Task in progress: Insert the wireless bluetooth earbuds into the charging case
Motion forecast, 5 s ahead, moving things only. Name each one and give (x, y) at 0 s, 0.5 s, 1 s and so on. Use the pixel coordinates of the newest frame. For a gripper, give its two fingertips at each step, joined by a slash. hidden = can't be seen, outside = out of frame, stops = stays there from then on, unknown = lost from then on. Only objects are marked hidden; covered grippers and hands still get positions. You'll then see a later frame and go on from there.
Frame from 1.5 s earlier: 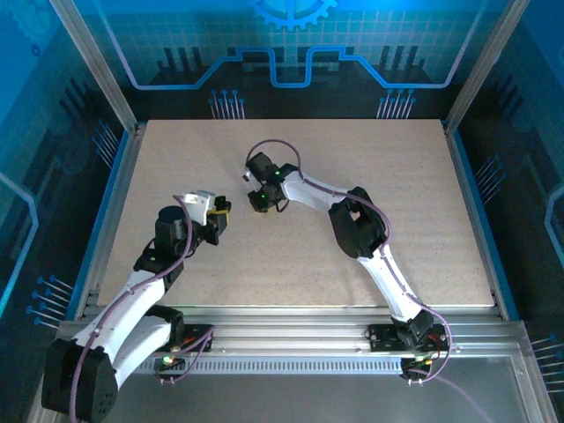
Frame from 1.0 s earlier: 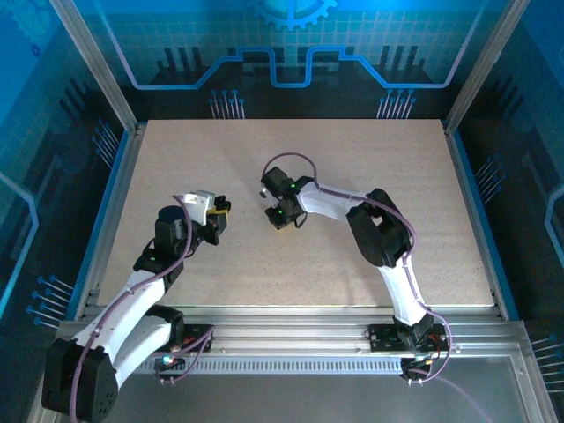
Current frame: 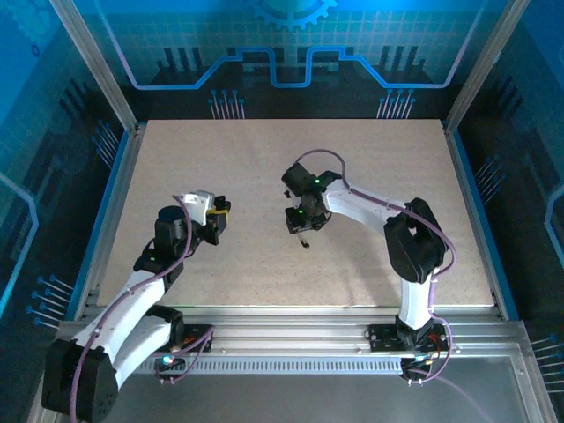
black charging case: (222, 204) (222, 204) (222, 204) (222, 204) (222, 204) (222, 204) (222, 204) (223, 205) (227, 207) (253, 211) (275, 214)
black earbud: (304, 243) (303, 245) (303, 248) (302, 249) hidden (306, 251) (306, 251) (306, 250) (307, 247) (307, 230) hidden
robot's left gripper: (221, 210)/(224, 212) (221, 210)/(224, 212) (221, 210)/(224, 212) (221, 210)/(224, 212) (221, 210)/(224, 212) (221, 210)/(224, 212) (221, 210)/(224, 212) (221, 210)/(224, 212) (225, 213)/(229, 214) (252, 218)/(255, 221) (274, 219)/(276, 223)
robot's right gripper: (294, 230)/(301, 228) (296, 239)/(303, 238) (297, 242)/(302, 241) (291, 250)/(296, 249) (301, 257)/(306, 256) (307, 243)/(315, 242) (304, 248)/(312, 248) (303, 247)/(309, 247) (304, 243)/(309, 243) (304, 216)/(309, 215) (296, 205)/(300, 203)

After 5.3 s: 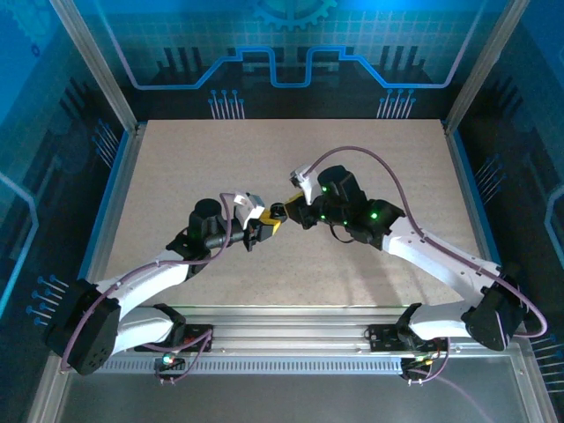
black charging case: (279, 212) (278, 211) (278, 210) (278, 207) (279, 204) (279, 202) (279, 203) (278, 205) (271, 204) (259, 201) (254, 200)
black earbud: hidden hidden hidden hidden (280, 205) hidden hidden (277, 208) (270, 207) (258, 204) (253, 204)
robot's left gripper: (276, 218)/(278, 221) (276, 217)/(278, 220) (276, 215)/(278, 219) (277, 211)/(279, 215) (279, 209)/(281, 212) (279, 207)/(281, 210) (279, 208)/(281, 212) (277, 211)/(279, 215) (268, 209)/(271, 212) (255, 205)/(258, 208) (251, 206)/(254, 209)
robot's right gripper: (287, 205)/(291, 202) (282, 207)/(285, 204) (282, 207)/(285, 204) (286, 201)/(290, 198) (283, 195)/(286, 192) (282, 196)/(285, 193) (280, 203)/(290, 193) (293, 198)/(306, 188) (304, 206)/(317, 204) (328, 186)/(340, 189) (326, 185)/(334, 188)

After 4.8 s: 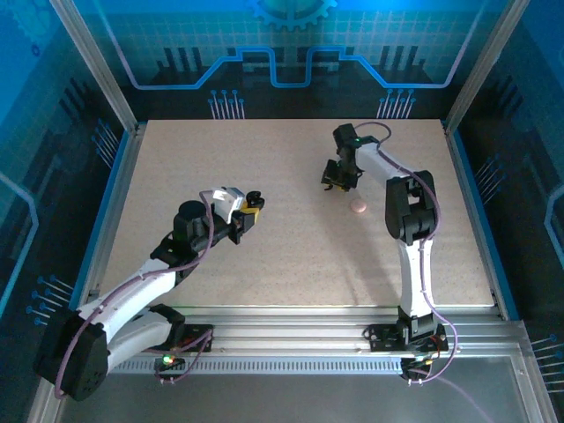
black charging case: (255, 200) (254, 201) (253, 202) (253, 203) (258, 205) (272, 208) (285, 202) stops
black earbud: (254, 204) (253, 204) (252, 205) (252, 206) (257, 208) (271, 210) (283, 205) (285, 204) hidden hidden hidden
robot's left gripper: (252, 206)/(256, 209) (250, 207)/(254, 209) (249, 208)/(253, 210) (249, 208)/(252, 211) (254, 210)/(257, 212) (270, 214)/(273, 216) (283, 208)/(286, 210) (285, 206)/(287, 209) stops
robot's right gripper: (326, 184)/(336, 188) (326, 184)/(333, 186) (326, 184)/(332, 185) (327, 185)/(331, 186) (326, 191)/(330, 192) (312, 186)/(316, 185) (297, 189)/(300, 187) (288, 188)/(292, 186) (289, 189)/(293, 186) (289, 193)/(292, 190) (288, 196)/(292, 192)

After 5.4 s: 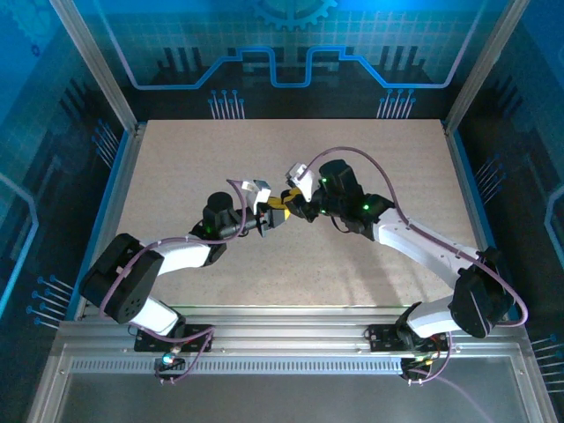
black charging case: (288, 199) (288, 198) (289, 197) (289, 197) (289, 197) (289, 197) (289, 197) (291, 198) (294, 200) (297, 199) (297, 211)
robot's left gripper: (288, 204)/(290, 207) (287, 204)/(290, 206) (287, 203)/(290, 206) (287, 203)/(289, 205) (287, 203)/(289, 205) (287, 203)/(289, 205) (287, 202)/(289, 205) (289, 203)/(291, 206) (293, 206)/(294, 210) (293, 206)/(294, 209) (297, 216)/(299, 216)
robot's right gripper: (287, 200)/(291, 194) (287, 200)/(294, 192) (289, 196)/(300, 186) (297, 190)/(309, 183) (292, 199)/(303, 195) (294, 199)/(306, 195) (298, 195)/(310, 192) (302, 191)/(312, 189) (297, 197)/(301, 193) (302, 193)/(305, 190) (323, 191)/(333, 194)

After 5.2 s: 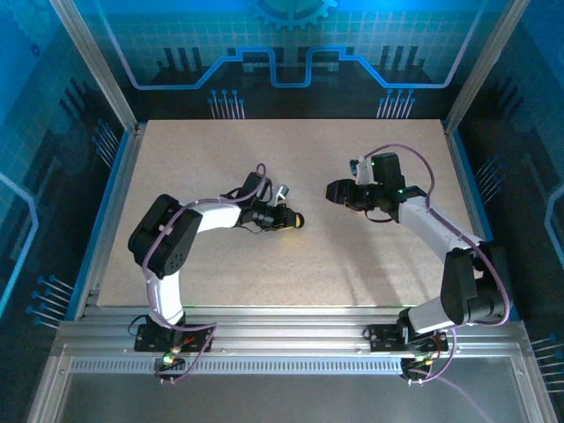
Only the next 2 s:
black charging case: (296, 220) (292, 223) (287, 225) stops
robot's left gripper: (294, 224)/(297, 224) (276, 231)/(288, 228) (230, 208)/(259, 205) (171, 213)/(203, 209) (177, 202)/(207, 200)
robot's right gripper: (325, 194)/(335, 197) (332, 194)/(345, 198) (364, 195)/(392, 200) (374, 204)/(405, 204) (362, 204)/(391, 199)

